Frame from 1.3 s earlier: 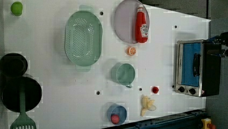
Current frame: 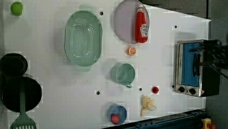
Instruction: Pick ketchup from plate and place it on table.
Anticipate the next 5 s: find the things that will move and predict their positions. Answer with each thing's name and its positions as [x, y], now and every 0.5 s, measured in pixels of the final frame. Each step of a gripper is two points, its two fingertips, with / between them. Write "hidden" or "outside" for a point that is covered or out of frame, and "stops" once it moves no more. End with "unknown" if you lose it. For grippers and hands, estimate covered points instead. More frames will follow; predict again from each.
red ketchup bottle: [141, 25] [141, 25] [141, 25] [141, 25] [141, 25] [141, 25] [142, 25] [150, 25] [180, 31] [192, 46] [165, 64]
black robot gripper: [189, 50]/[199, 64] [167, 47]/[179, 56] [159, 38]/[170, 44] [148, 35]/[159, 40] [139, 31]/[150, 35] [135, 28]/[144, 31] [135, 27]/[143, 30] [144, 28]/[152, 30] [172, 33]/[181, 35] [184, 46]/[192, 49] [158, 65]/[165, 66]

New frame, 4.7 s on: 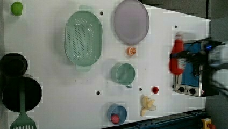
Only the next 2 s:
red ketchup bottle: [177, 56] [155, 71] [151, 70] [149, 67] [149, 65]
black robot gripper: [170, 56]/[177, 58] [148, 72]/[156, 73] [158, 62]/[166, 66] [172, 48]/[181, 56] [180, 41]/[189, 51]

